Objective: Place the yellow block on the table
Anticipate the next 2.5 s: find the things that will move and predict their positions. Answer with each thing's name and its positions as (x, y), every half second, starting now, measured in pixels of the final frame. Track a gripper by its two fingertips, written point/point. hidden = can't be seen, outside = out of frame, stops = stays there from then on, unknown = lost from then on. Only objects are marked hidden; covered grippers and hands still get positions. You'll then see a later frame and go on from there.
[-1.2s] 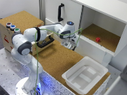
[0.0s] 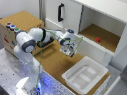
yellow block: (67, 54) (67, 58) stops
gripper: (69, 53)/(67, 52) (69, 57)/(67, 56) (70, 57)/(67, 55) (70, 56)/(64, 52) (69, 54)/(63, 51) (69, 54)/(63, 51)

